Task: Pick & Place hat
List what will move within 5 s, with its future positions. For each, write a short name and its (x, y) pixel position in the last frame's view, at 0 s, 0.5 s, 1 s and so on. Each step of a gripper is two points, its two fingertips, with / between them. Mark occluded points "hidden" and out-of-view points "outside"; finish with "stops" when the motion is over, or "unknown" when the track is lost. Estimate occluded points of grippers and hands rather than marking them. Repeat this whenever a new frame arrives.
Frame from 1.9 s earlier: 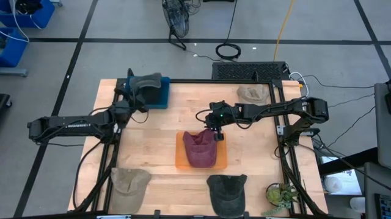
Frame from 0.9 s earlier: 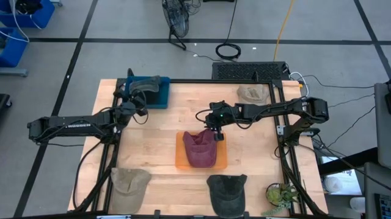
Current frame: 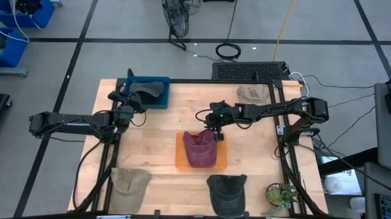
robot's left gripper: (128, 86)/(138, 91) (133, 87)/(143, 92) (144, 95)/(153, 101) (142, 99)/(150, 105) (139, 99)/(147, 104) (139, 99)/(147, 104) (141, 95)/(149, 100) (141, 94)/(149, 98) (141, 96)/(149, 100) (139, 90)/(147, 94) (164, 91)/(167, 100)

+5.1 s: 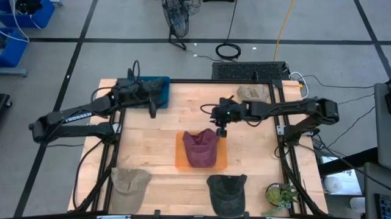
beige cap: (253, 100) (253, 100) (253, 100) (253, 100) (253, 100) (253, 101) (253, 103) (246, 109) (232, 112) (224, 114) (224, 114)
robot's left gripper: (166, 91)/(169, 100) (168, 87)/(170, 96) (170, 90)/(171, 95) (171, 95)/(171, 96) (171, 97)/(171, 97) (172, 102)/(172, 103) stops
robot's right gripper: (210, 121)/(210, 118) (229, 107)/(232, 103) (239, 95)/(242, 92) (246, 102)/(249, 97) (248, 101)/(252, 96) (251, 103)/(254, 99) (251, 104)/(253, 101) (244, 109)/(244, 109) (232, 107)/(232, 107) (229, 109)/(230, 103) (225, 116)/(225, 111)

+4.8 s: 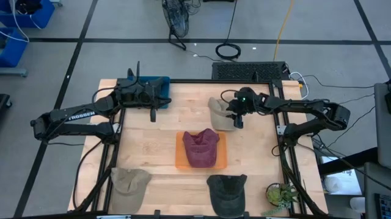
beige cap: (224, 114) (224, 114) (223, 112) (221, 108) (211, 123) (205, 145) (201, 153) (200, 151) (199, 150) stops
robot's left gripper: (172, 100)/(172, 101) (172, 100)/(172, 101) (172, 100)/(172, 101) (172, 100)/(172, 101) (172, 97)/(172, 98) (172, 97)/(172, 98) (172, 96)/(172, 97) (172, 96)/(172, 97) (172, 96)/(172, 97) (171, 120)/(171, 121) (184, 126)/(183, 131)
robot's right gripper: (225, 115)/(225, 110) (224, 115)/(225, 110) (224, 114)/(224, 111) (223, 106)/(223, 106) (215, 123)/(215, 123) (206, 144)/(206, 144) (204, 154)/(204, 154) (199, 149)/(199, 148) (201, 152)/(200, 148) (204, 148)/(202, 143) (210, 138)/(210, 134)

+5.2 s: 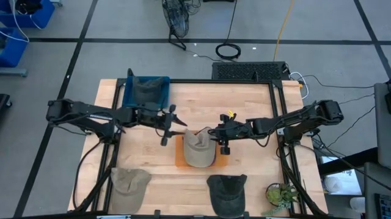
robot's left gripper: (188, 127)/(186, 134) (193, 130)/(191, 139) (193, 133)/(190, 142) (193, 133)/(191, 142) (193, 133)/(191, 142) (191, 134)/(190, 142) (189, 133)/(187, 142) (192, 127)/(191, 137) (194, 126)/(192, 135) (191, 126)/(190, 134) (192, 131)/(191, 138)
robot's right gripper: (210, 138)/(210, 133) (207, 136)/(207, 131) (208, 137)/(207, 130) (207, 133)/(206, 126) (207, 133)/(206, 128) (209, 132)/(209, 132) (214, 133)/(214, 133) stops

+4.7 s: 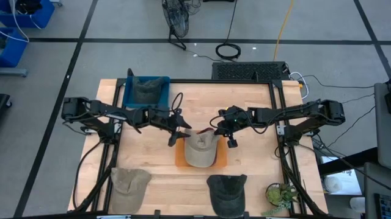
robot's left gripper: (192, 129)/(191, 136) (192, 131)/(191, 138) (193, 132)/(191, 139) (196, 131)/(195, 139) (194, 134)/(193, 138) (191, 135)/(191, 136) (190, 136)/(190, 139) (190, 137)/(189, 139) (191, 130)/(190, 133) (190, 123)/(190, 126) (181, 118)/(182, 121)
robot's right gripper: (213, 134)/(213, 134) (213, 134)/(213, 134) (213, 134)/(213, 134) (213, 134)/(213, 134) (214, 135)/(214, 135) (217, 133)/(217, 133) (220, 134)/(220, 134) (220, 134)/(220, 133) (214, 136)/(213, 132) (200, 153)/(198, 150) (199, 159)/(198, 154)

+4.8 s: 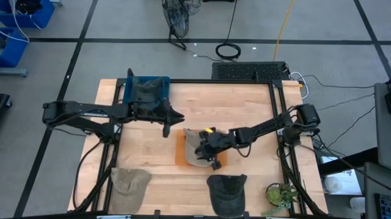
robot's left gripper: (185, 117)/(185, 120) (180, 115)/(181, 118) (181, 116)/(181, 119) (177, 145)/(176, 148) (173, 161)/(172, 165) (175, 173)/(175, 177) (172, 178)/(173, 182) (140, 182)/(142, 191) (123, 182)/(127, 194) (122, 185)/(124, 197) (122, 188)/(123, 194)
robot's right gripper: (196, 159)/(195, 154) (201, 159)/(199, 154) (200, 159)/(199, 155) (203, 162)/(201, 156) (211, 163)/(209, 157) (217, 175)/(214, 169) (219, 179)/(217, 173) (221, 181)/(219, 175) stops

